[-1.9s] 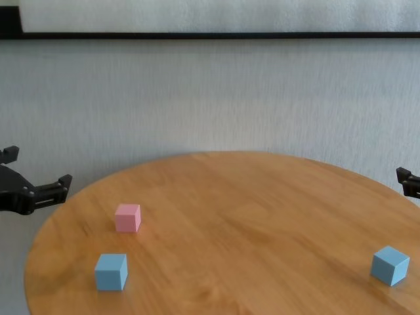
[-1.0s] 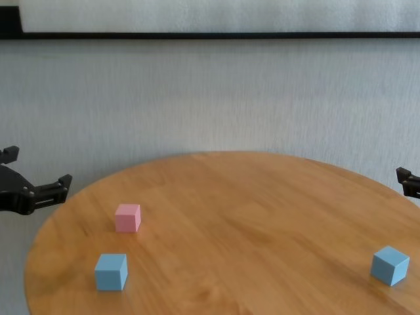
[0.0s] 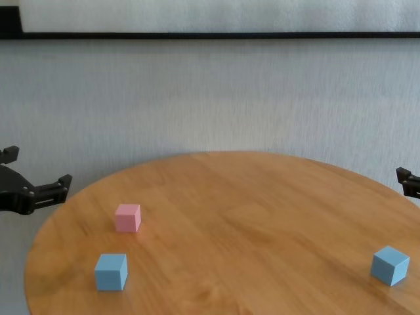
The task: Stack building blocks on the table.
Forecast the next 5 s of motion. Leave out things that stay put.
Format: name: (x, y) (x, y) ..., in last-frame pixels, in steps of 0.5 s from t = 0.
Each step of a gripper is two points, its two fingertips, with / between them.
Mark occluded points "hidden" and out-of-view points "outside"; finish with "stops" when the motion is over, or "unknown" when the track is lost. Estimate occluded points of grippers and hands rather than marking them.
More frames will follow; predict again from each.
robot's left gripper: (13, 144)/(62, 171) (14, 160)/(62, 186) (29, 196)/(76, 220) (52, 220)/(100, 241) (57, 229)/(108, 246) (63, 231)/(115, 245) (74, 233)/(125, 248) (78, 242)/(130, 256) (79, 250)/(131, 263) (77, 251)/(129, 262) (72, 252)/(125, 262)

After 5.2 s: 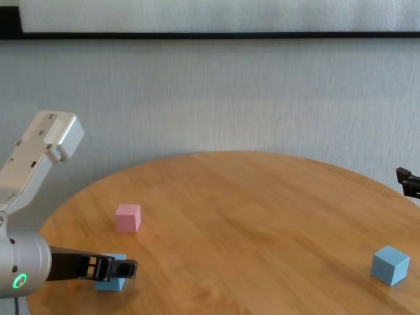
light blue cube: (110, 272) (107, 271) (102, 270) (97, 269) (93, 268) (119, 243) (171, 211) (195, 226) (220, 242) (231, 246) (243, 251)
robot's left gripper: (70, 252)/(122, 262) (66, 250)/(117, 263) (71, 251)/(113, 261) (78, 253)/(105, 259) (84, 251)/(105, 256) (112, 222)/(131, 230) (164, 198)/(181, 209) (198, 209)/(213, 223) (215, 225)/(229, 239) (230, 235)/(244, 249) (243, 236)/(258, 249)

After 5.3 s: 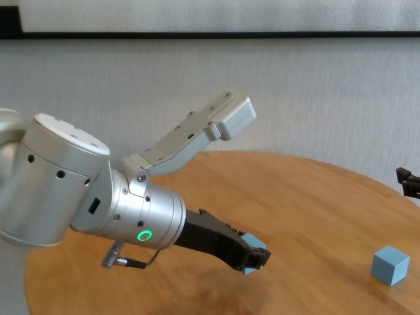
light blue cube: (249, 253) (250, 257) (251, 261) (251, 270) stops
robot's left gripper: (245, 238)/(260, 251) (246, 244)/(262, 256) (245, 244)/(263, 258) (241, 237)/(269, 259) (237, 200)/(277, 226) (177, 138)/(224, 156) (114, 118)/(167, 132) (116, 119)/(169, 133) (119, 121)/(171, 134) stops
robot's right gripper: (397, 172)/outside (397, 172)/outside (397, 172)/outside (397, 172)/outside (397, 172)/outside (397, 172)/outside (396, 173)/outside (388, 198)/outside (376, 242)/outside (369, 261)/(412, 243) (363, 263)/(405, 249)

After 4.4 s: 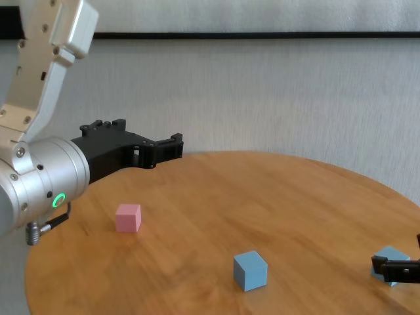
light blue cube: (390, 266) (390, 266) (390, 266) (390, 266) (390, 266) (389, 266) (381, 256) (350, 247) (306, 243) (278, 241) (262, 240)
robot's right gripper: (371, 259)/(413, 241) (364, 263)/(406, 249) (361, 265)/(402, 251) (361, 265)/(401, 251) (364, 263)/(396, 252) (372, 260)/(390, 254) (366, 251)/(381, 246) (332, 237)/(347, 231) (287, 234)/(301, 227) (257, 236)/(270, 228) (239, 235)/(252, 227)

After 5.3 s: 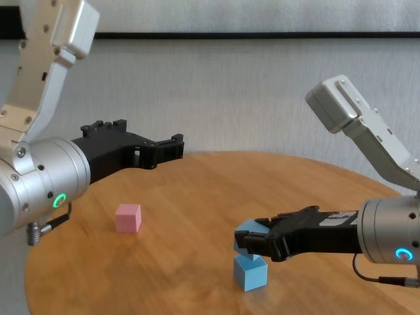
light blue cube: (252, 240) (253, 243) (252, 246) (251, 248) (251, 250) stops
robot's right gripper: (236, 236)/(250, 227) (237, 239)/(251, 230) (236, 241)/(250, 233) (235, 245)/(249, 236) (234, 247)/(248, 239) (233, 248)/(250, 238) (226, 251)/(255, 233) (225, 221)/(264, 198) (253, 160)/(296, 136) (279, 137)/(325, 111) (288, 130)/(334, 111)

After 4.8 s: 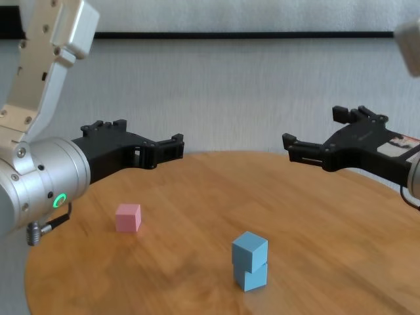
robot's left gripper: (120, 122)/(172, 135) (120, 122)/(172, 135) (118, 124)/(170, 136) (101, 138)/(153, 147) (94, 160)/(144, 168) (93, 177)/(141, 184) (96, 192)/(142, 197) (99, 199)/(144, 205) (102, 203)/(146, 209) (104, 209)/(148, 214) (105, 210)/(148, 215)

